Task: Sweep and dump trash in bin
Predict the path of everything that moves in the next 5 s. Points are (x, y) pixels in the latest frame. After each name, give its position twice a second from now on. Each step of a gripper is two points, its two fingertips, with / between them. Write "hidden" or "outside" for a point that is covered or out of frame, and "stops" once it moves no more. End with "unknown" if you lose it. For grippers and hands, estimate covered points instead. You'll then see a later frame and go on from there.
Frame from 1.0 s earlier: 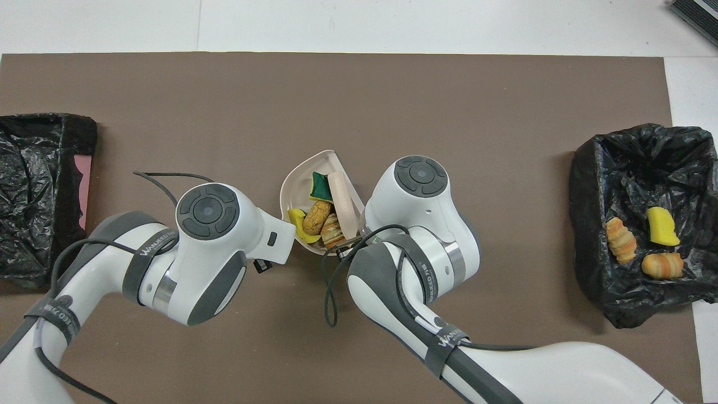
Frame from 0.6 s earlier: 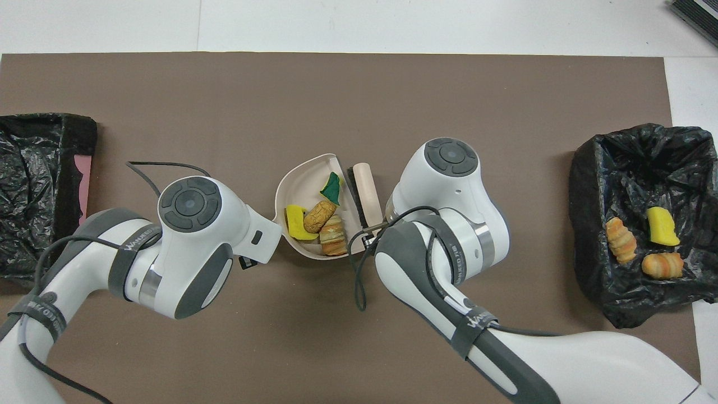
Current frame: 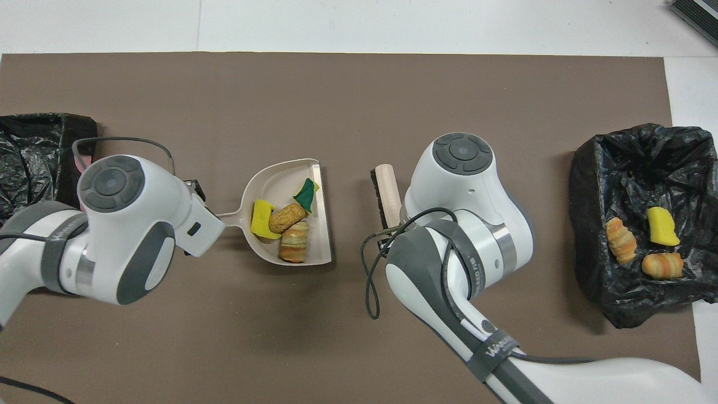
beige dustpan: (280, 213) (175, 210) (42, 206) (2, 227) hidden hidden (5, 184) (58, 154) (163, 118) (248, 115) (303, 124)
beige hand brush: (395, 233) hidden (326, 313) stops
yellow sponge piece: (264, 220) (159, 215) (40, 212) hidden hidden (2, 183) hidden hidden (1, 180) hidden (1, 180)
green and yellow sponge piece: (306, 195) (209, 189) (90, 174) hidden hidden hidden hidden hidden hidden hidden hidden
brown bread roll: (287, 217) (186, 213) (71, 205) hidden hidden hidden hidden hidden hidden hidden hidden
striped croissant: (294, 241) (194, 242) (84, 233) hidden hidden hidden hidden hidden hidden hidden hidden
robot's left gripper: (201, 227)/(200, 212) (79, 220)/(79, 204) outside outside outside outside outside outside (121, 179)/(105, 169) (256, 176)/(241, 172) (304, 182)/(290, 181)
robot's right gripper: (411, 257)/(400, 259) (365, 305)/(353, 306) (332, 342)/(320, 344) (339, 342)/(317, 343) (352, 324)/(306, 324) (410, 269)/(360, 270) (477, 218)/(426, 223) (559, 182)/(505, 188) (601, 176)/(546, 176) (644, 161)/(588, 157) (667, 171)/(608, 165)

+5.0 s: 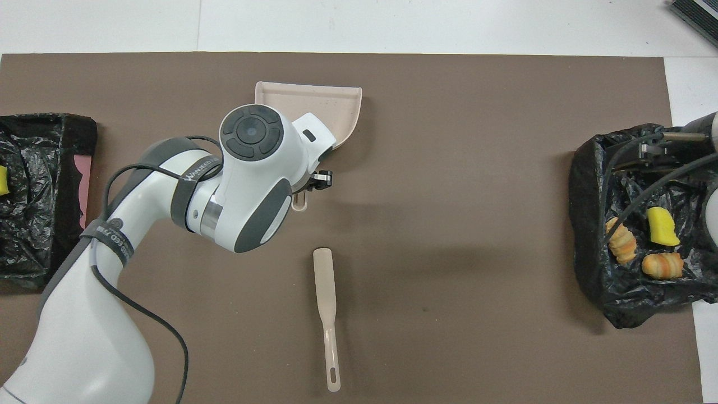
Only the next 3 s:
beige dustpan: (307, 125) (315, 132) (321, 138) stops
robot's left gripper: (307, 183)/(292, 182) (328, 189)/(302, 189) (287, 177)/(243, 176) (173, 188)/(120, 180) (61, 176)/outside (51, 185)/outside (41, 189)/outside

